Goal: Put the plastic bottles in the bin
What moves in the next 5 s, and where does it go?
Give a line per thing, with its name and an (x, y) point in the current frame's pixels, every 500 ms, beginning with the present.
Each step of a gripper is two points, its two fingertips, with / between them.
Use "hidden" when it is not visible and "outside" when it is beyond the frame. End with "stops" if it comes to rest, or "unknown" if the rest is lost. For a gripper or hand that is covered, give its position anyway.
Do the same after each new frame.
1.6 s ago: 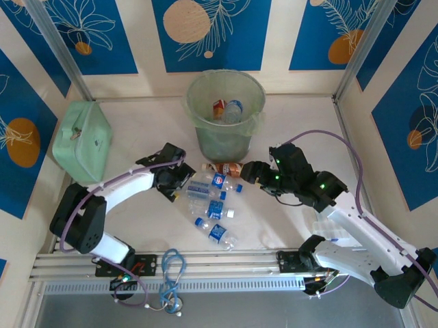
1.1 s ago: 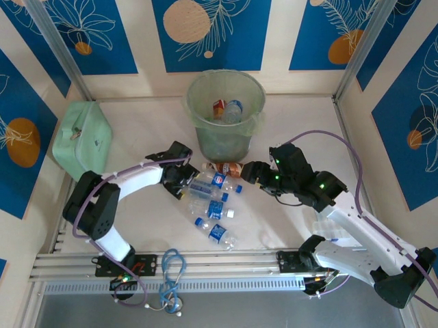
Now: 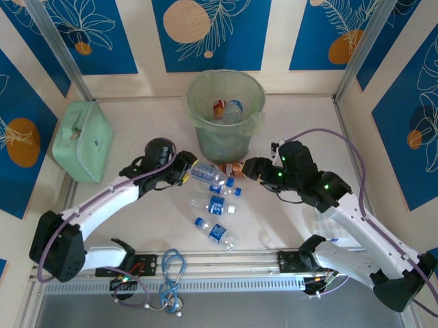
clear bottle with pale label and blue cap: (209, 175) (213, 159) (214, 157) (215, 155) (216, 134) (220, 106) (224, 91) (218, 103) (212, 111) stops
robot's left gripper: (189, 172)/(195, 161) (194, 154)/(196, 144) (197, 151)/(198, 142) (196, 151)/(197, 142) (159, 140)/(177, 129) (148, 156)/(171, 149) (159, 165)/(178, 159) (161, 168)/(180, 162) (164, 177)/(182, 169) (171, 191)/(185, 181) (167, 186)/(182, 175)
robot's right gripper: (244, 168)/(255, 175) (237, 164)/(245, 169) (232, 161)/(239, 167) (231, 162)/(235, 165) (233, 141)/(238, 144) (233, 106)/(239, 109) (232, 95)/(238, 98) (218, 91)/(232, 97) (207, 100)/(222, 104) (225, 151)/(241, 152) (218, 223)/(237, 215)

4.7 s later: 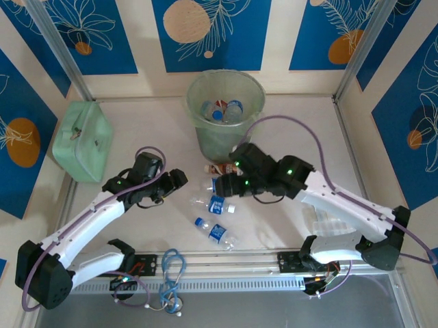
blue-label bottle with blue cap: (216, 233) (216, 233) (216, 233) (216, 233) (216, 230) (214, 207) (230, 135) (238, 96) (240, 94) (245, 96) (246, 98)
robot's left gripper: (170, 191)/(185, 181) (165, 186)/(180, 175) (155, 188)/(169, 175) (152, 189)/(166, 176) (152, 190)/(166, 177) (152, 190)/(166, 176) (155, 191)/(168, 178) (173, 188)/(190, 180) (178, 187)/(196, 182) (180, 189)/(198, 184) (180, 192)/(198, 185)
robot's right gripper: (220, 188)/(238, 185) (215, 229)/(233, 220) (205, 233)/(221, 222) (207, 234)/(221, 223) (209, 229)/(219, 221) (203, 205)/(214, 199) (221, 130)/(233, 129) (239, 77)/(251, 80) (239, 82)/(251, 85) (241, 83)/(260, 86) (240, 92)/(260, 94)

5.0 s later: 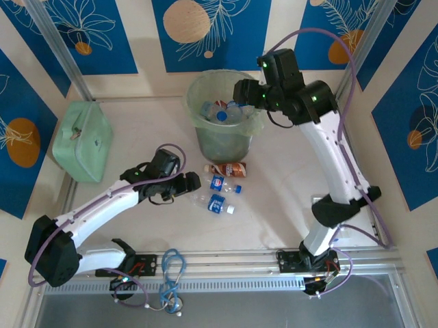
blue-label bottle with white cap: (212, 203) (212, 203) (212, 203) (212, 203) (212, 203) (211, 206) (210, 209) (209, 205) (212, 178) (219, 133) (211, 116)
robot's left gripper: (179, 192)/(198, 185) (183, 194)/(199, 183) (182, 196)/(198, 184) (182, 197)/(197, 186) (175, 194)/(189, 182) (164, 197)/(178, 184) (164, 198)/(178, 186) (163, 198)/(178, 186) (170, 192)/(184, 181) (178, 188)/(193, 179) (181, 186)/(196, 178)
robot's right gripper: (240, 93)/(260, 95) (239, 150)/(257, 150) (234, 189)/(249, 193) (226, 192)/(242, 198) (202, 197)/(221, 194) (200, 204)/(219, 198) (202, 208)/(218, 201) (203, 206)/(217, 200) (204, 185)/(218, 181) (225, 113)/(240, 116) (229, 77)/(241, 84)

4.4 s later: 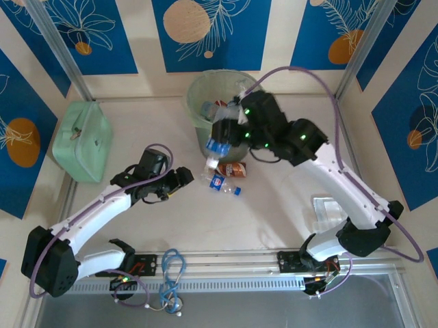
blue-label bottle with white cap: (221, 137) (213, 119) (205, 102) stops
Pepsi bottle: (220, 184) (220, 184) (220, 184) (220, 184) (220, 184) (219, 186) (217, 189) (215, 191) (218, 177) (223, 174) (226, 172)
robot's left gripper: (177, 189)/(191, 180) (181, 186)/(196, 178) (182, 187)/(198, 179) (185, 186)/(200, 176) (195, 181)/(210, 170) (201, 184)/(216, 172) (203, 188)/(218, 177) (202, 188)/(215, 180) (207, 169)/(219, 162) (217, 160)/(226, 155) (219, 155)/(228, 151)
robot's right gripper: (216, 131)/(231, 132) (232, 78)/(244, 85) (216, 72)/(231, 83) (223, 84)/(239, 91) (243, 143)/(260, 146) (256, 170)/(274, 175) (258, 174)/(275, 181) (258, 177)/(273, 183) (240, 179)/(257, 184) (219, 170)/(236, 172) (215, 173)/(230, 173)

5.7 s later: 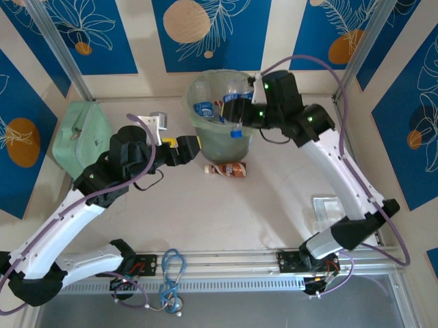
Pepsi bottle: (233, 109) (231, 106) (228, 103) (225, 100) stops
brown coffee bottle: (226, 169) (226, 169) (226, 169) (226, 169) (226, 169) (226, 169) (224, 175) (222, 185) (219, 195) (216, 219) (202, 242)
robot's left gripper: (176, 141)/(198, 140) (170, 148)/(194, 148) (169, 152)/(192, 150) (173, 157)/(193, 152) (169, 163)/(187, 156) (169, 166)/(186, 159) (167, 169)/(184, 161) (167, 170)/(184, 162) (168, 170)/(184, 162) (172, 176)/(188, 168) (160, 185)/(175, 173)
robot's right gripper: (225, 112)/(238, 114) (217, 84)/(232, 88) (217, 88)/(235, 92) (245, 145)/(262, 149) (248, 164)/(260, 180) (244, 162)/(252, 180) (239, 163)/(246, 180) (239, 164)/(244, 176) (236, 176)/(247, 192) (231, 195)/(251, 204) (202, 233)/(222, 221)

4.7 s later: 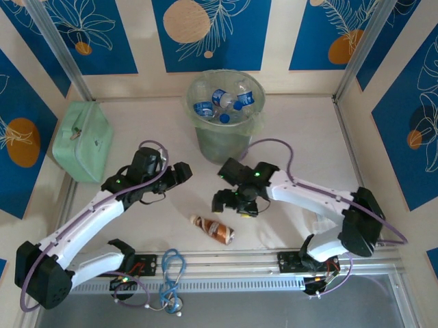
brown coffee bottle: (214, 229) (194, 250) (195, 247) (197, 241) (207, 222) (211, 169) (237, 79) (231, 96) (221, 105) stops
robot's left gripper: (174, 181)/(189, 172) (146, 193)/(158, 178) (143, 199)/(154, 183) (142, 203)/(152, 186) (143, 198)/(154, 182) (153, 187)/(164, 174) (162, 179)/(173, 167) (164, 177)/(175, 165) (164, 175)/(175, 164) (146, 159)/(165, 150) (125, 158)/(150, 153)
robot's right gripper: (220, 210)/(243, 213) (196, 243)/(213, 228) (179, 244)/(195, 229) (186, 242)/(199, 230) (198, 226)/(207, 220) (204, 158)/(214, 157) (237, 67)/(246, 71) (231, 81)/(242, 88) (245, 85)/(261, 97) (255, 132)/(282, 135) (293, 172)/(319, 179)

